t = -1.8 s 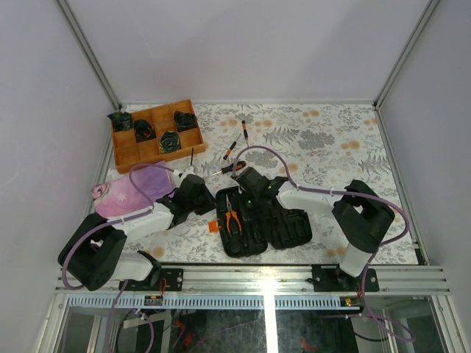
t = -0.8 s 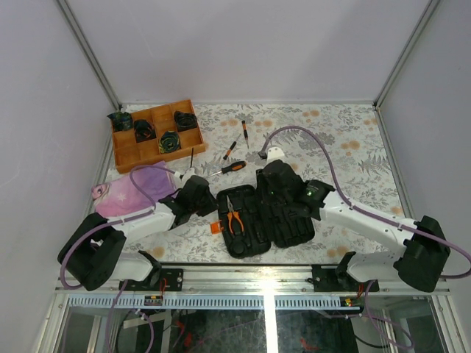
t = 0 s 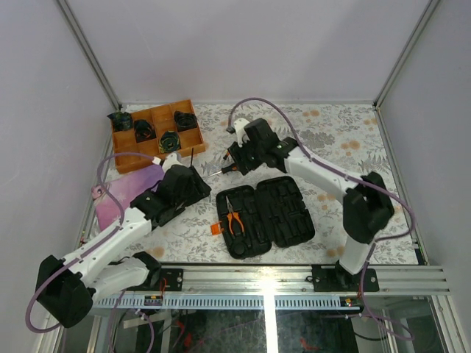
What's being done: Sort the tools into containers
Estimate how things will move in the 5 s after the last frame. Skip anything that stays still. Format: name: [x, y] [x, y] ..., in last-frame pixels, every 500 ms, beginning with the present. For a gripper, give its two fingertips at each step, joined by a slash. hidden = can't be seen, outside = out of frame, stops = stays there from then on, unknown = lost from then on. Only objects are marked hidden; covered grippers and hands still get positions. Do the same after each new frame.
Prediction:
large black and orange screwdriver: [224, 171] [224, 171] [224, 171] [224, 171] [224, 171] [224, 171] [224, 170] [232, 169] [246, 169] [261, 174] [276, 191]
robot's left gripper: [197, 193]/[209, 188] [187, 199]/[201, 192] [185, 199]/[199, 193] [184, 199]/[198, 192] [184, 199]/[198, 193] [184, 200]/[199, 194] [185, 201]/[199, 195] [184, 201]/[199, 194] [183, 198]/[197, 192] [189, 199]/[204, 192] [199, 199]/[212, 194]
robot's right gripper: [237, 168]/[248, 159] [224, 158]/[231, 148] [224, 152]/[239, 145] [227, 161]/[235, 146] [225, 169]/[230, 154] [228, 177]/[232, 163] [229, 174]/[231, 167] [231, 173]/[232, 168] [239, 161]/[241, 156] [261, 175]/[265, 172] [275, 196]/[280, 195]

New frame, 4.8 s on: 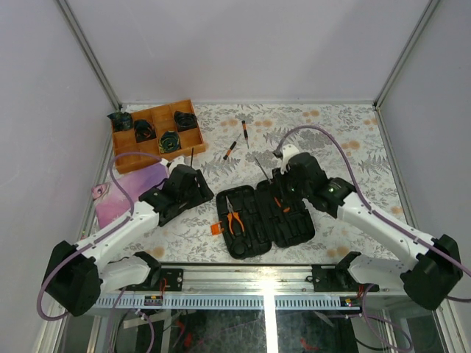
large black and orange screwdriver: [273, 186] [283, 201] [284, 208] [280, 211] [278, 212] [276, 212] [274, 212] [274, 212] [274, 212] [271, 213] [270, 214]
robot's left gripper: [197, 200]/[212, 194] [207, 200]/[218, 196] [217, 202]/[221, 200] [220, 196]/[222, 195] [218, 192]/[221, 192] [214, 189]/[224, 185] [213, 186]/[223, 181] [211, 185]/[222, 181] [217, 182]/[229, 179] [222, 184]/[233, 182] [245, 181]/[253, 180]
robot's right gripper: [271, 191]/[276, 189] [281, 206]/[285, 205] [282, 213]/[287, 212] [278, 216]/[283, 216] [276, 218]/[281, 218] [273, 215]/[278, 215] [273, 215]/[278, 214] [273, 212]/[282, 211] [282, 215]/[286, 214] [274, 223]/[277, 222] [276, 210]/[280, 210]

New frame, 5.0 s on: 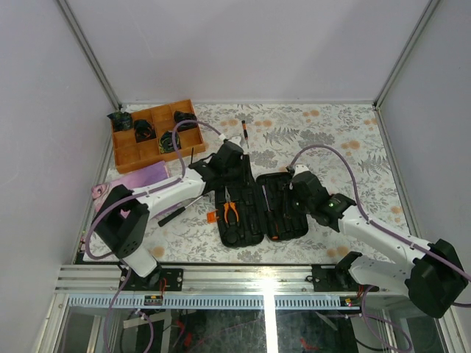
large black and orange screwdriver: [270, 214] [270, 214] [263, 218] stops
robot's left gripper: [243, 181]/[251, 180] [252, 185]/[259, 185] [247, 189]/[254, 188] [245, 193]/[252, 193] [255, 217]/[264, 218] [258, 221]/[263, 221] [259, 224]/[262, 224] stops
robot's right gripper: [277, 210]/[281, 209] [278, 218]/[281, 218] [265, 228]/[267, 227] [276, 212]/[280, 212] [281, 201]/[285, 202] [280, 202]/[284, 202] [271, 193]/[274, 193] [264, 194]/[267, 194] [261, 192]/[263, 192] stops

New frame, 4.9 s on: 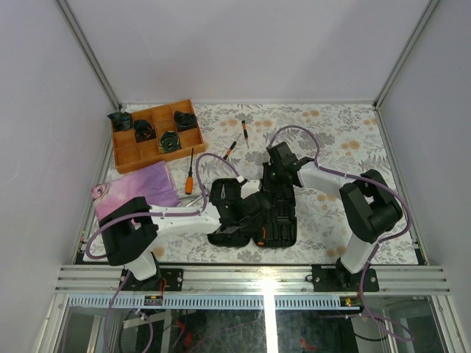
black tool case: [252, 213] [252, 213] [252, 213] [254, 213] [252, 213] [251, 213] [251, 213] [254, 213] [264, 211] [270, 210] [270, 210]
orange-handled pliers: [222, 206] [222, 206] [222, 206] [223, 207] [222, 206] hidden [222, 206] [224, 207] [232, 208] [238, 209] [238, 209]
large black and orange screwdriver: [262, 219] [262, 219] [262, 219] [263, 218] [261, 219] [261, 219] [261, 219] [263, 218] [273, 214] [280, 212] [280, 212]
robot's left gripper: [259, 225]/[261, 225] [260, 223]/[261, 223] [259, 225]/[259, 225] [259, 226]/[260, 226] [259, 223]/[261, 223] [252, 199]/[265, 200] [196, 186]/[210, 181] [182, 188]/[196, 182] [181, 194]/[195, 189] [182, 195]/[196, 191] [185, 196]/[199, 193]
robot's right gripper: [260, 192]/[261, 192] [260, 192]/[260, 192] [260, 192]/[261, 192] [261, 193]/[261, 193] [260, 190]/[260, 190] [261, 174]/[267, 173] [280, 206]/[285, 205] [287, 217]/[289, 217] [301, 201]/[303, 201] [292, 188]/[296, 187] [289, 199]/[293, 199]

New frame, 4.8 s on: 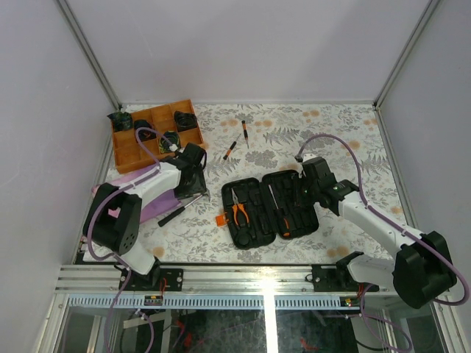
black-handled claw hammer: [184, 207] [184, 207] [196, 213] [209, 216] [218, 209] [228, 202] [237, 199] [243, 199] [248, 201] [254, 202] [255, 203]
robot's left gripper: [184, 195]/[199, 192] [189, 199]/[201, 198] [202, 201]/[205, 200] [208, 200]/[209, 200] [209, 186]/[210, 186] [224, 184]/[225, 184] [233, 182]/[235, 181] [239, 181]/[240, 180] [238, 181]/[242, 179] [230, 177]/[242, 172] [221, 183]/[232, 178]
robot's right gripper: [290, 199]/[294, 199] [286, 199]/[290, 199] [285, 199]/[290, 198] [285, 199]/[290, 199] [285, 195]/[292, 195] [263, 199]/[272, 197] [247, 206]/[258, 203] [239, 209]/[248, 205] [244, 207]/[248, 206] [253, 203]/[257, 203] [249, 205]/[252, 206]

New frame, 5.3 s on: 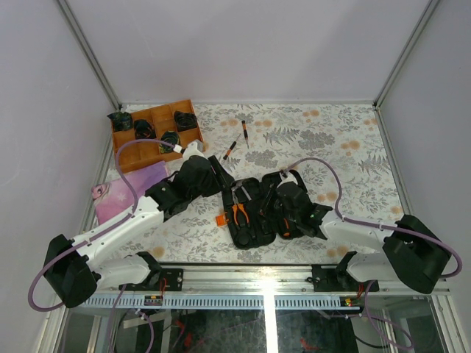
robot's left gripper: [220, 183]/[231, 178] [219, 183]/[230, 178] [217, 184]/[229, 179] [217, 185]/[228, 180] [217, 187]/[229, 182] [220, 193]/[232, 189] [236, 182]/[244, 180] [244, 179]/[246, 179] stops
robot's right gripper: [247, 205]/[250, 207] [247, 203]/[250, 205] [245, 207]/[249, 211] [246, 205]/[256, 210] [244, 203]/[252, 203] [256, 207]/[260, 207] stops

